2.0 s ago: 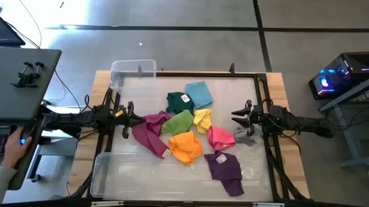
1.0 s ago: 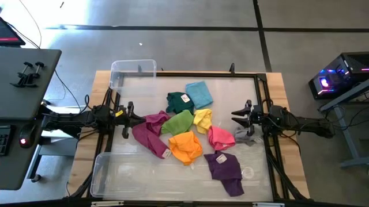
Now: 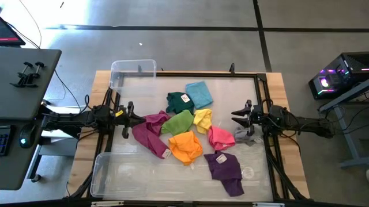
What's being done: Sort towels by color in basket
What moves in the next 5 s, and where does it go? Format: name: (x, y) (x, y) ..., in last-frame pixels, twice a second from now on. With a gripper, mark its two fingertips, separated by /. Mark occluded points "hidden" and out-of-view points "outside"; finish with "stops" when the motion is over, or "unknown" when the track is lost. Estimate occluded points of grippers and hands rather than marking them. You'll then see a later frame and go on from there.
light green towel: (179, 123) (179, 123) (179, 123) (179, 123) (179, 123) (180, 123) (180, 124) (163, 146) (136, 179) (130, 176) (129, 176)
robot's left gripper: (146, 121)/(146, 121) (140, 126)/(140, 126) (154, 115)/(155, 118) (174, 115)/(175, 123) (181, 117)/(183, 125) (182, 122)/(183, 124) (183, 118)/(183, 119) (164, 145)/(164, 146) (137, 175)/(137, 175) (131, 171)/(131, 175) (129, 166)/(131, 174)

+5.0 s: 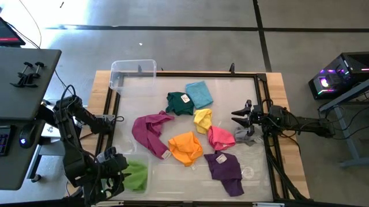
magenta towel: (150, 134) (150, 134) (150, 134) (150, 134) (150, 134) (150, 134) (150, 134) (150, 134) (150, 134) (153, 130) (161, 120)
robot's left gripper: (129, 166)/(131, 174) (144, 148)/(146, 156) (156, 113)/(159, 120) (159, 111)/(163, 119) (167, 116)/(171, 124) (167, 116)/(172, 123) (159, 116)/(164, 123) (148, 127)/(153, 133) (147, 134)/(149, 138) (157, 126)/(157, 126) (165, 96)/(165, 96)

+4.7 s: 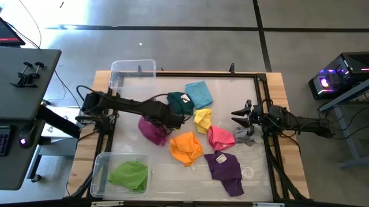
magenta towel: (155, 128) (165, 114) (175, 101) (149, 66) (138, 64) (145, 68) (131, 78) stops
robot's left gripper: (160, 117)/(160, 117) (165, 84)/(165, 84) (167, 81)/(167, 81) (132, 42)/(132, 42) (128, 40)/(128, 40) (133, 47)/(133, 47) (119, 48)/(119, 48) (131, 56)/(134, 58) (139, 78)/(142, 82) (131, 88)/(135, 91) (129, 83)/(130, 84)

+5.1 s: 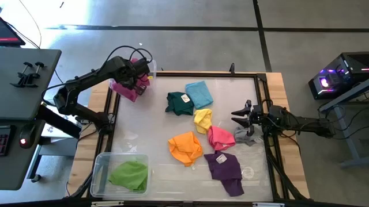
magenta towel: (130, 81) (130, 81) (130, 81) (130, 80) (134, 78) stops
robot's left gripper: (130, 85)/(130, 85) (128, 85)/(133, 88) (130, 85)/(134, 87) (132, 90)/(136, 92) (127, 68)/(127, 68) (140, 65)/(141, 66) (127, 74)/(132, 77) (143, 78)/(148, 81) (182, 117)/(185, 124) (193, 138)/(195, 144) (190, 141)/(191, 146)

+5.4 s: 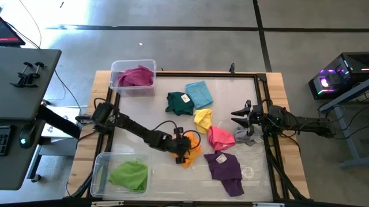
orange towel: (186, 149) (183, 151) (164, 158) (137, 165) (125, 173) (114, 188) (122, 182) (129, 177) stops
robot's left gripper: (189, 146)/(189, 146) (187, 145)/(187, 145) (161, 158)/(161, 158) (136, 166)/(136, 166) (117, 180)/(118, 181) (123, 176)/(123, 176) (126, 172)/(126, 172) (128, 167)/(131, 170) (129, 171)/(131, 173) (131, 183)/(131, 183) (171, 132)/(171, 132)

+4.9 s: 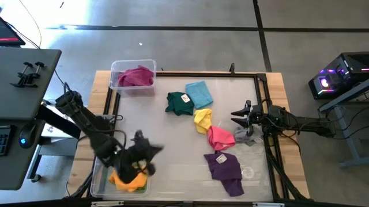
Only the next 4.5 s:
dark green towel: (180, 103) (180, 103) (180, 103) (179, 105) (171, 86) (154, 68) (134, 75) (131, 77) (135, 77) (136, 78)
robot's left gripper: (165, 147)/(165, 147) (194, 112)/(194, 112) (183, 101)/(186, 105) (181, 107)/(183, 110) (185, 106)/(186, 106) (156, 64)/(156, 64) (139, 67)/(139, 67) (138, 73)/(141, 75) (134, 73)/(138, 76) (134, 81)/(134, 81)

